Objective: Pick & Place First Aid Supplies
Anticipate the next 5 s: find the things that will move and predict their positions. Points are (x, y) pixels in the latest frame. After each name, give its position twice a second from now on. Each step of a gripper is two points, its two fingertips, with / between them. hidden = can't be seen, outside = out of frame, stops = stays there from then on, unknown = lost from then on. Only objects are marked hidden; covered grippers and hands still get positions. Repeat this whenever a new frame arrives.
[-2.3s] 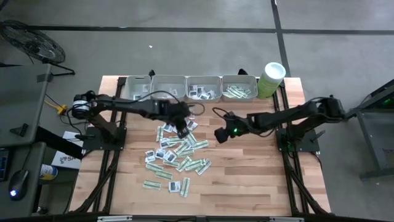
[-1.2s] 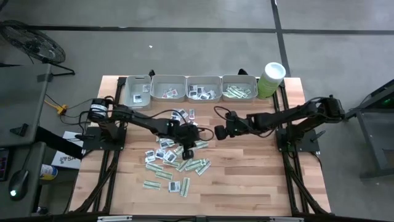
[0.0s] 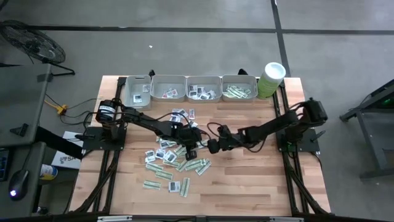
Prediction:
green and white wrapped bandage: (200, 145) (200, 145) (200, 145) (200, 145) (203, 143) (214, 127) (228, 101) (231, 94) stops
robot's left gripper: (196, 147)/(196, 147) (196, 147)/(196, 147) (196, 147)/(196, 147) (196, 147)/(196, 147) (191, 137)/(191, 142) (187, 129)/(188, 134) (189, 129)/(190, 133) (189, 127)/(190, 132) (179, 121)/(181, 125) (172, 121)/(174, 124) (168, 120)/(170, 124)
robot's right gripper: (207, 146)/(212, 145) (205, 145)/(210, 144) (204, 143)/(208, 142) (207, 143)/(207, 143) (208, 144)/(208, 144) (220, 127)/(220, 127) (240, 97)/(240, 97) (241, 88)/(241, 88) (239, 88)/(239, 88) (239, 91)/(241, 91) (240, 89)/(246, 89)

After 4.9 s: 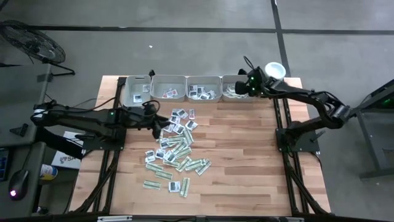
robot's left gripper: (168, 120)/(170, 123) (168, 122)/(169, 125) (168, 124)/(169, 128) (167, 128)/(168, 132) (166, 130)/(167, 134) stops
robot's right gripper: (239, 90)/(245, 91) (234, 93)/(240, 93) (224, 123)/(228, 120) (213, 150)/(217, 146) (208, 161)/(212, 157) (207, 162)/(211, 159) (207, 164)/(211, 160) (206, 165)/(210, 163) (206, 166)/(210, 164) (208, 165)/(209, 165) (211, 163)/(211, 163)

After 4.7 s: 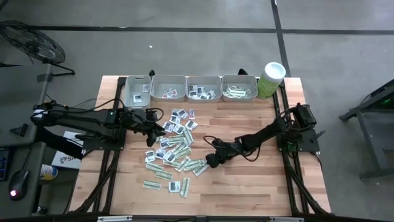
green and white wrapped bandage: (201, 168) (207, 166) (222, 143) (239, 102) (236, 97) (233, 91) stops
robot's left gripper: (165, 130)/(166, 134) (165, 130)/(166, 134) (165, 130)/(166, 134) (165, 127)/(166, 131) (165, 124)/(167, 127) (165, 123)/(167, 126) (170, 121)/(172, 124) (173, 128)/(176, 131) (173, 126)/(176, 129) (173, 123)/(175, 125) (173, 123)/(175, 125)
robot's right gripper: (209, 165)/(209, 165) (214, 161)/(214, 161) (227, 141)/(227, 141) (246, 103)/(246, 103) (243, 89)/(243, 89) (240, 88)/(241, 88) (233, 87)/(238, 87) (229, 87)/(233, 86) (234, 94)/(238, 91) (232, 115)/(233, 112) (237, 122)/(238, 119)

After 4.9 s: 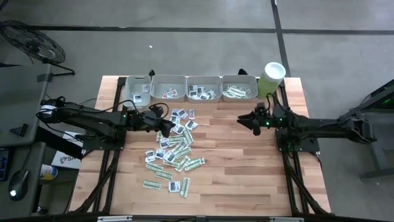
blue and white square packet: (182, 114) (182, 114) (182, 114) (182, 114) (183, 115) (184, 116) (185, 117) (186, 117) (188, 116) (195, 106) (199, 100)
robot's left gripper: (173, 123)/(175, 125) (178, 123)/(180, 126) (176, 117)/(181, 123) (178, 114)/(184, 116) (176, 113)/(182, 114) (179, 114)/(185, 115) (180, 114)/(185, 115) (181, 116)/(185, 117) (183, 118)/(183, 118) (189, 113)/(189, 113) (198, 88)/(198, 88)

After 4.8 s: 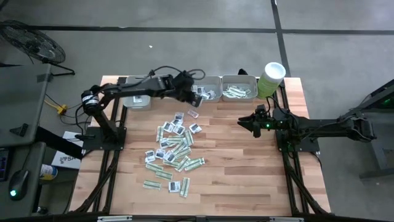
robot's left gripper: (195, 97)/(195, 97) (200, 88)/(200, 88) (198, 88)/(198, 88) (195, 90)/(197, 90) (201, 102)/(202, 104) (199, 108)/(198, 114) (196, 111)/(195, 117) (196, 110)/(194, 116) (193, 114)/(193, 118) (195, 112)/(195, 112) (194, 107)/(194, 107)

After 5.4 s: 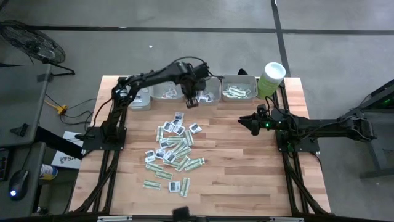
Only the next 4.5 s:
robot's left gripper: (192, 97)/(192, 97) (174, 82)/(174, 82) (169, 85)/(169, 85) (169, 86)/(169, 86) (166, 90)/(168, 92) (172, 101)/(173, 103) (173, 119)/(173, 122) (176, 120)/(176, 123) (176, 118)/(175, 124) (178, 117)/(177, 122)

